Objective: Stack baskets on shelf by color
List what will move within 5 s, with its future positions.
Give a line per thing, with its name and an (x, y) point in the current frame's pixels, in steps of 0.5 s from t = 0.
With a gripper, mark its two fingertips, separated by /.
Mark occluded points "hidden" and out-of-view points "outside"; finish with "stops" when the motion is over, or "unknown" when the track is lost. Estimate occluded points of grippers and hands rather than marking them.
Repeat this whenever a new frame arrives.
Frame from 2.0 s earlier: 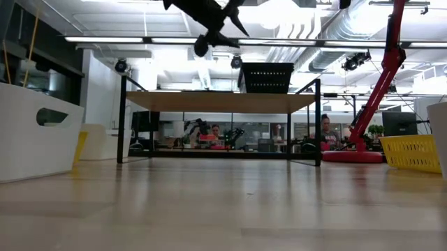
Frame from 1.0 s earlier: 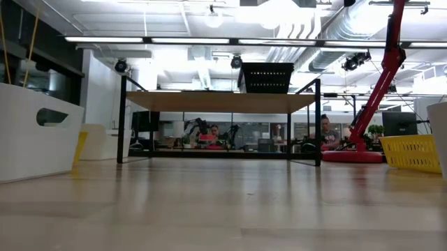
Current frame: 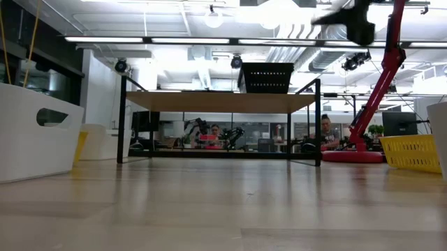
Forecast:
yellow perforated basket: (419, 153) (419, 153) (419, 153) (414, 143) (401, 117) (357, 51) (255, 5) (218, 36) (222, 55) (223, 56) (225, 63)
black perforated basket: (265, 79) (265, 79) (265, 79) (265, 79) (265, 79) (265, 79) (265, 79) (266, 79) (270, 79) (277, 79) (281, 79)
robot's right gripper: outside/(311, 20) (341, 29)/(346, 46) (400, 96)/(412, 97) (393, 138)/(423, 138) (402, 136)/(405, 136) (361, 18)/(361, 19) outside (221, 21)/(221, 21) (237, 38)/(237, 38) (229, 30)/(229, 30) (227, 41)/(227, 41)

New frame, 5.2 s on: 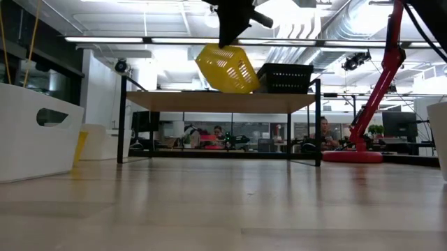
yellow perforated basket: (228, 69) (215, 77) (212, 80) (212, 80) (212, 80) (218, 81) (221, 82) stops
robot's left gripper: outside outside outside (201, 16)/(204, 11) (175, 65)/(175, 65) (189, 88)/(189, 88) (203, 86)/(203, 86) (202, 58)/(202, 58) (193, 23)/(193, 23) outside outside
robot's right gripper: (224, 48)/(224, 48) (213, 47)/(220, 49) (252, 31)/(262, 32) (320, 18)/(322, 19) (315, 33)/(316, 33) (314, 32)/(314, 32) (312, 29)/(312, 29) stops

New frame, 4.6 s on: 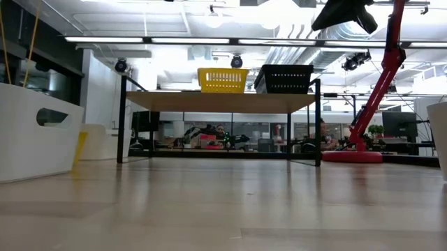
yellow perforated basket: (50, 149) (50, 149) (50, 149) (50, 149) (50, 149) (50, 149) (49, 150) (52, 145) (66, 94) (124, 11) (219, 7)
robot's left gripper: outside outside outside (103, 45)/(113, 22) (73, 99)/(95, 94) (70, 118)/(89, 118) (70, 133)/(88, 136) (69, 140)/(77, 141) (88, 98)/(88, 98) outside outside
robot's right gripper: (312, 29)/(312, 29) (312, 29)/(312, 29) (312, 28)/(312, 28) (313, 31)/(313, 31) (311, 36)/(311, 36) (312, 38)/(312, 38) stops

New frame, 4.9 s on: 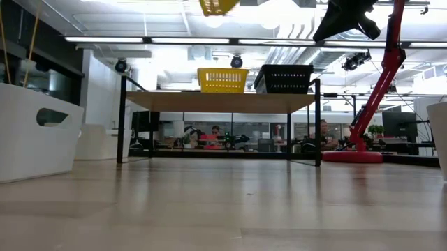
yellow perforated basket: (219, 1) (222, 31) (222, 50) (222, 60) (223, 72) (223, 77) stops
robot's left gripper: outside (228, 14)/(228, 14) (227, 37)/(227, 37) (230, 51)/(230, 51) (229, 52)/(230, 53) (231, 37)/(236, 38) (198, 33)/(198, 33) (183, 82)/(183, 82) (199, 83)/(199, 83) (203, 83)/(203, 83) (209, 18)/(209, 18)
robot's right gripper: (314, 40)/(314, 40) (314, 40)/(314, 40) (314, 41)/(314, 41) (315, 41)/(315, 41) (314, 41)/(314, 41) (314, 41)/(314, 41) (315, 41)/(315, 41) (316, 43)/(316, 43) (316, 43)/(316, 43) (316, 43)/(316, 43) (299, 33)/(299, 33)

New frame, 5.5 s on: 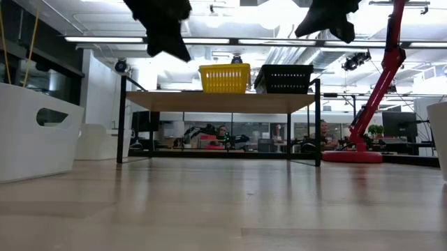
white bin with handle cutouts: (35, 133) (35, 133) (35, 133) (35, 133) (35, 133) (35, 133) (35, 133) (35, 133) (35, 133) (49, 135) (50, 135)
robot's left gripper: (191, 61)/(191, 61) (200, 77)/(200, 77) (189, 11)/(189, 11) outside outside outside outside outside outside outside outside
robot's right gripper: (296, 35)/(296, 35) (295, 33)/(295, 33) (303, 16)/(303, 16) (302, 2)/(302, 2) (302, 2)/(302, 2) (302, 6)/(302, 6) (307, 15)/(307, 15) (315, 26)/(315, 26) (315, 26)/(315, 26) stops

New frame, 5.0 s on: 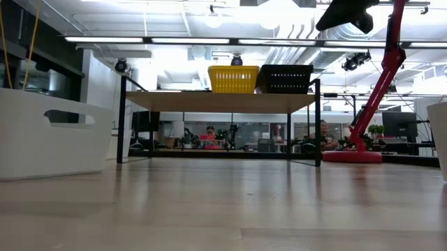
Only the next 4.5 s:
yellow perforated basket: hidden (218, 14) (225, 20) (235, 45) (235, 46) (235, 47) (236, 49) (240, 55) (244, 59) (244, 59)
robot's left gripper: outside outside outside (245, 25)/(245, 25) (242, 21)/(242, 21) (242, 16)/(242, 16) (240, 23)/(246, 21) (236, 24)/(248, 21) (227, 11)/(239, 6) (247, 30)/(258, 19)
robot's right gripper: (317, 29)/(317, 29) (316, 31)/(316, 31) (319, 34)/(319, 34) (327, 43)/(327, 43) stops

